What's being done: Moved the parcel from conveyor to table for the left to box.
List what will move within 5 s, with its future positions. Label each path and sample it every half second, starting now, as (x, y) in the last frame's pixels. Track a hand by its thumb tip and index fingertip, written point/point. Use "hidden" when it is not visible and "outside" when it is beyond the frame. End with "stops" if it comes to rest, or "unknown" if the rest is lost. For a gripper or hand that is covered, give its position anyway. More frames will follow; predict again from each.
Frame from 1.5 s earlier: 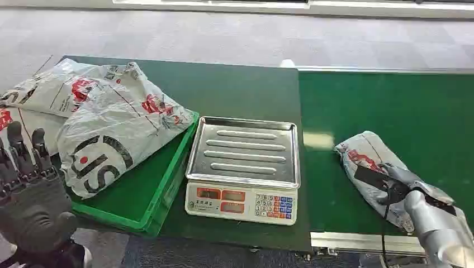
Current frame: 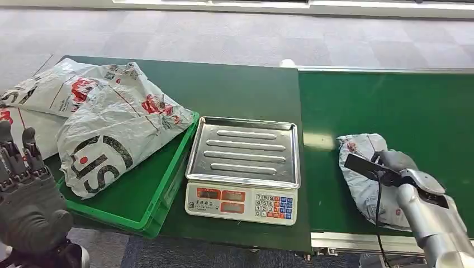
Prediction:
small white plastic parcel with red print: (376, 182) (336, 123) (231, 118) (212, 140) (215, 144) (216, 144) (218, 145) (218, 146) (219, 153) (213, 106) (102, 57)
left robot hand: (64, 217)/(29, 132) (68, 215)/(36, 129) (77, 210)/(50, 126) (81, 198)/(53, 118) (74, 195)/(41, 115) (133, 165)/(127, 107) (191, 134)/(212, 98) (197, 154)/(223, 127) (205, 158)/(218, 145) (195, 127)/(207, 107) (98, 78)/(89, 55)
right robot hand: (375, 177)/(373, 157) (338, 126)/(338, 104) (240, 115)/(235, 95) (208, 124)/(200, 107) (208, 115)/(214, 58) (240, 98)/(259, 37) (273, 81)/(304, 16) (276, 78)/(308, 20) (284, 76)/(317, 21) (290, 85)/(326, 33) (289, 92)/(324, 41)

